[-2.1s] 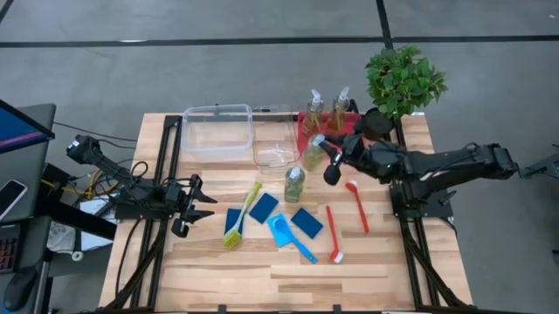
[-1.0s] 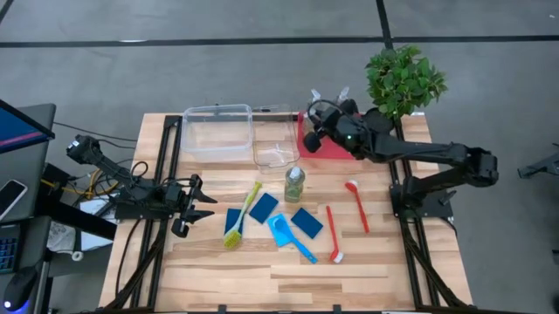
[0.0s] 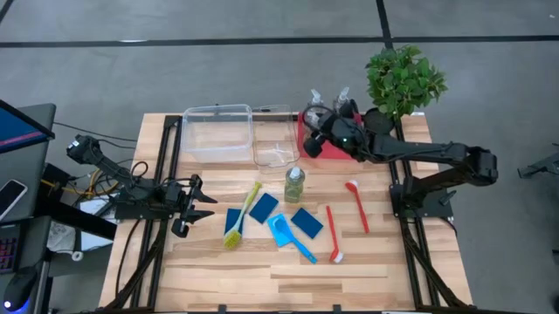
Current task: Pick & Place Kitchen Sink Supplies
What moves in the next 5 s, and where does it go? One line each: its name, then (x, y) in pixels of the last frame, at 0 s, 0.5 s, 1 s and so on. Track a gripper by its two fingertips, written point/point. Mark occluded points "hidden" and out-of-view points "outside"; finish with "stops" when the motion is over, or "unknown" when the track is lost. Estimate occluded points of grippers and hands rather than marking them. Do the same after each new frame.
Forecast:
right gripper: (319, 113)/(306, 123) (316, 132)/(308, 143) (320, 154)/(314, 165) (322, 170)/(318, 181) (320, 176)/(316, 187) (318, 178)/(313, 191) (315, 179)/(311, 195) (314, 180)/(309, 197) (314, 179)/(309, 196) (312, 177)/(308, 194) (309, 173)/(304, 189)

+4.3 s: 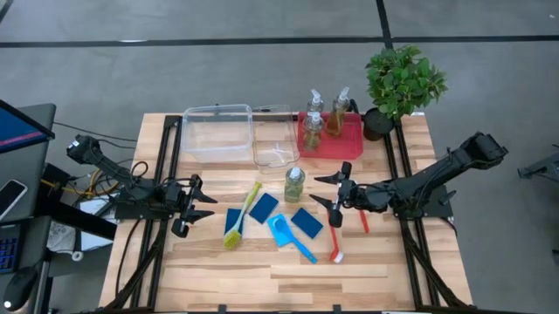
clear soap pump bottle: (294, 185) (294, 185) (294, 185) (294, 185) (294, 185) (294, 185) (294, 184) (299, 181) (311, 174) (326, 156) (336, 137)
right gripper: (314, 179)/(309, 195) (310, 174)/(306, 191) (307, 170)/(302, 186) (303, 166)/(299, 181) (294, 161)/(291, 177) (288, 159)/(285, 174) (287, 162)/(284, 173) (292, 161)/(290, 170) (307, 154)/(304, 161) (329, 134)/(324, 141) (341, 116)/(336, 121)

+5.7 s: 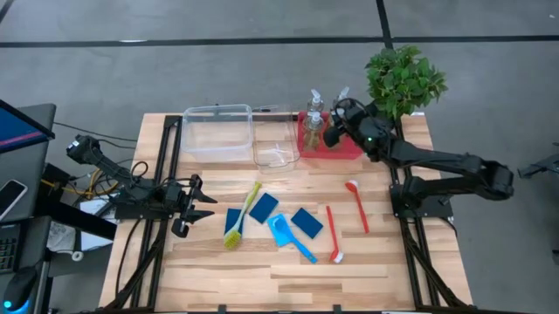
right gripper: (340, 109)/(335, 114) (337, 111)/(332, 116) (339, 110)/(325, 120) (343, 112)/(330, 123) (348, 121)/(337, 133) (346, 146)/(340, 158) (350, 162)/(348, 174) (350, 170)/(348, 183) (349, 176)/(348, 190) stops

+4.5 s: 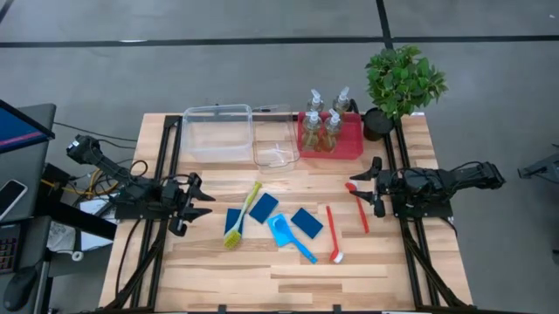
left gripper: (216, 200)/(212, 210) (218, 200)/(215, 210) (221, 200)/(218, 210) (225, 201)/(223, 211) (235, 201)/(234, 212) (244, 200)/(243, 213) (248, 199)/(250, 210) (249, 199)/(252, 208) (247, 197)/(252, 207) (246, 198)/(251, 207) (244, 202)/(248, 213)

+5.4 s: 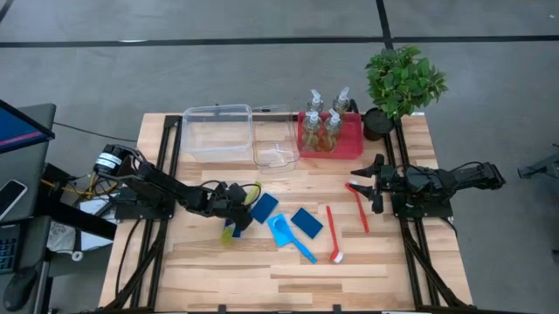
yellow-green dish brush: (239, 215) (238, 210) (238, 210) (241, 209) (240, 203) (236, 189) (225, 166) (210, 140) (199, 118) (207, 118) (215, 117)
left gripper: (240, 205)/(245, 215) (240, 206)/(243, 210) (242, 205)/(244, 209) (248, 199)/(251, 204) (249, 191)/(253, 197) (242, 178)/(246, 183) (228, 155)/(233, 160) (210, 128)/(215, 132) (197, 106)/(203, 110) (205, 106)/(211, 109) (213, 106)/(219, 108)

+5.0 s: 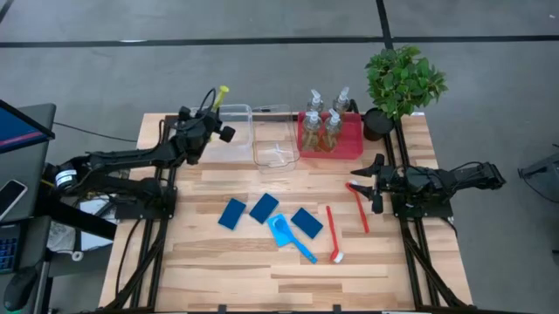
yellow-green dish brush: (215, 117) (217, 127) (220, 138) stops
left gripper: (213, 106)/(219, 108) (212, 106)/(221, 109) (211, 106)/(224, 110) (235, 140)/(244, 149) (254, 172)/(258, 183) (271, 202)/(269, 216) (279, 214)/(276, 227) (290, 224)/(286, 237) (291, 222)/(287, 234) (288, 222)/(282, 233) (285, 221)/(280, 231)

